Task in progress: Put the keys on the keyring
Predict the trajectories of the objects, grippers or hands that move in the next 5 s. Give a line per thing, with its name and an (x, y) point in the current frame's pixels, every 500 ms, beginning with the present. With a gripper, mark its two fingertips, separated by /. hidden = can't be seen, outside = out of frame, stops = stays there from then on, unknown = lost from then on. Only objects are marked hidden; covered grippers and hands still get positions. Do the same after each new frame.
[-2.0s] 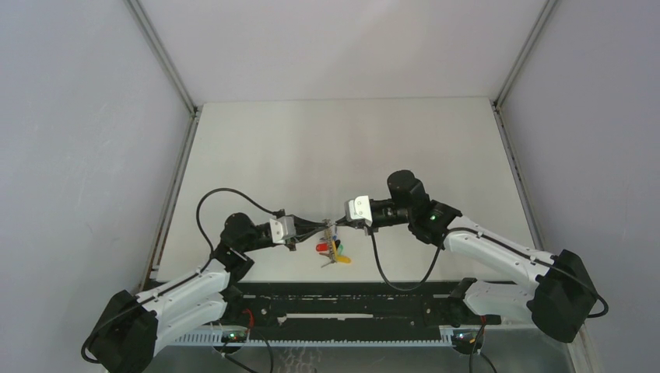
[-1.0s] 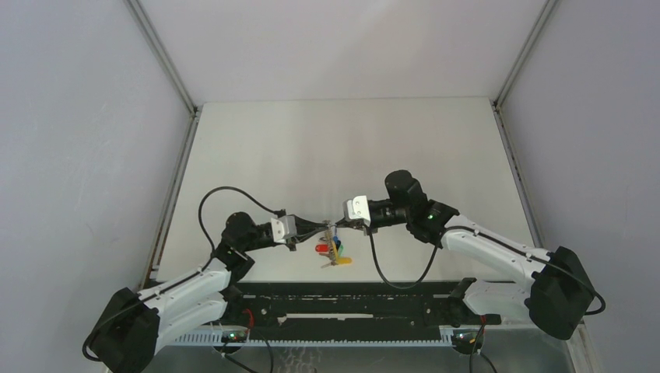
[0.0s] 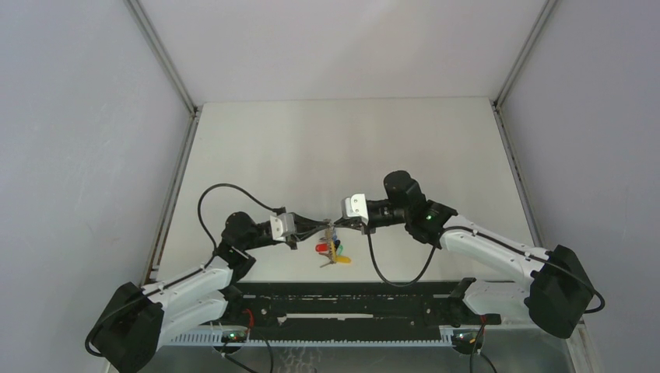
robot's right gripper: (333, 226)/(333, 225) (331, 224)/(331, 223) (334, 227)/(333, 222) (333, 224)/(333, 223) (333, 223)/(333, 222) (334, 224)/(334, 223) (333, 226)/(333, 225) (330, 226)/(330, 226) (328, 226)/(328, 226) (337, 217)/(337, 209) (331, 220)/(330, 214)

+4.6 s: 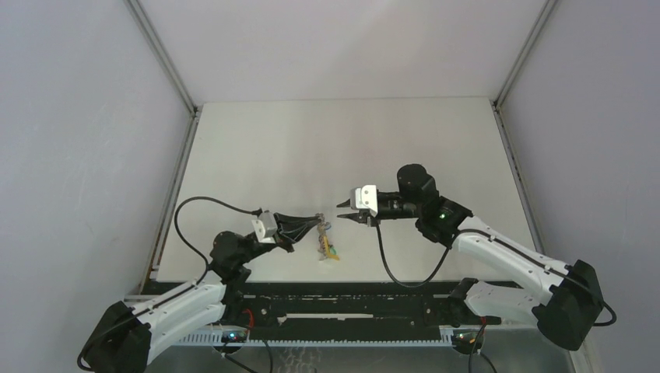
keyring with colored tagged keys: (326, 239) (327, 240) (328, 241) (328, 242) (328, 240) (327, 241) (337, 228) (346, 235) stops
robot's left gripper: (320, 218)/(320, 218) (323, 221)/(323, 221) (324, 221)/(324, 221) (324, 221)/(324, 221) (324, 221)/(324, 221) (324, 221)/(324, 221) (318, 216)/(321, 222) (322, 212)/(326, 220) (333, 212)/(335, 220) (339, 217)/(341, 221) (341, 220)/(341, 220)
robot's right gripper: (336, 216)/(336, 208) (330, 221)/(329, 215) (327, 222)/(326, 218) (328, 224)/(327, 220) (328, 226)/(327, 222) (326, 223)/(326, 223) (337, 211)/(337, 210) (350, 217)/(350, 216) (349, 219)/(349, 218) stops

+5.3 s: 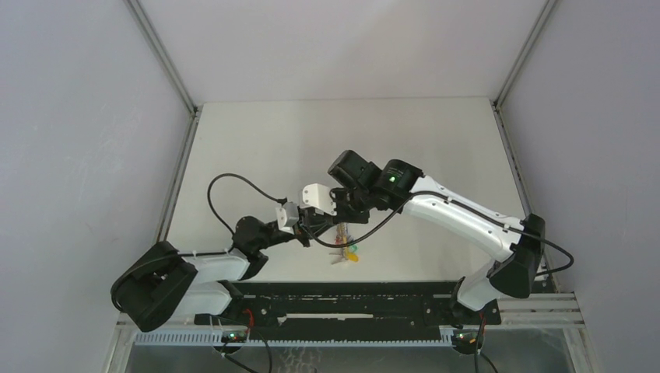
robot's right gripper: (345, 218)/(345, 218) (357, 210)/(358, 204) (346, 212)/(348, 206) (340, 212)/(341, 207) (338, 212)/(339, 211) (347, 209)/(347, 209) (349, 215)/(349, 214) stops

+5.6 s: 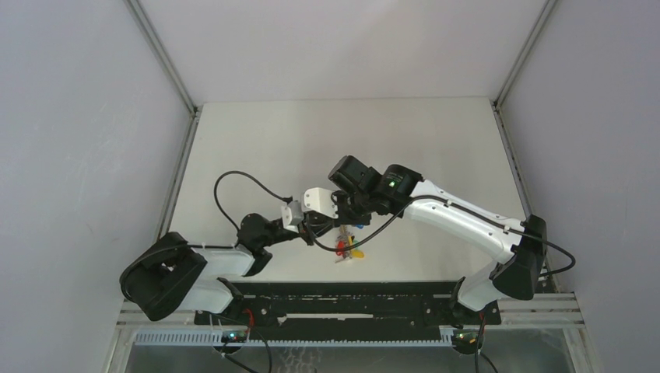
robot's right gripper: (347, 219)/(347, 218) (355, 214)/(355, 208) (350, 216)/(350, 210) (346, 216)/(346, 213) (347, 215)/(347, 214) (347, 217)/(347, 217) (344, 221)/(344, 220) (345, 221)/(345, 218) (346, 220)/(346, 212) (340, 218)/(339, 213) (340, 218)/(340, 217)

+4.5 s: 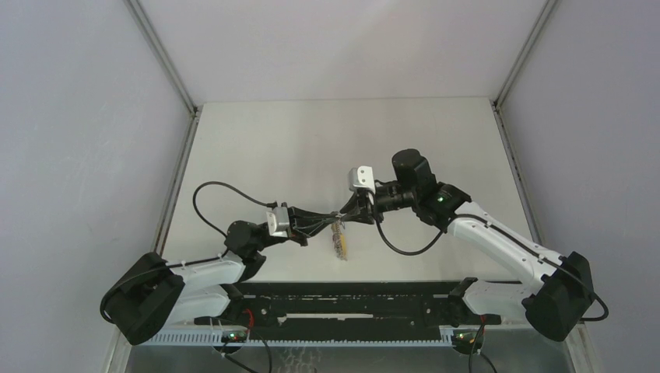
robot's right gripper: (340, 219)/(339, 213) (340, 218)/(340, 217) (352, 210)/(352, 210) (356, 220)/(356, 219) (354, 221)/(354, 220) (350, 222)/(350, 221) (350, 222)/(350, 221) (359, 222)/(359, 215) (356, 219)/(357, 212) (348, 217)/(348, 214) (349, 216)/(349, 215)

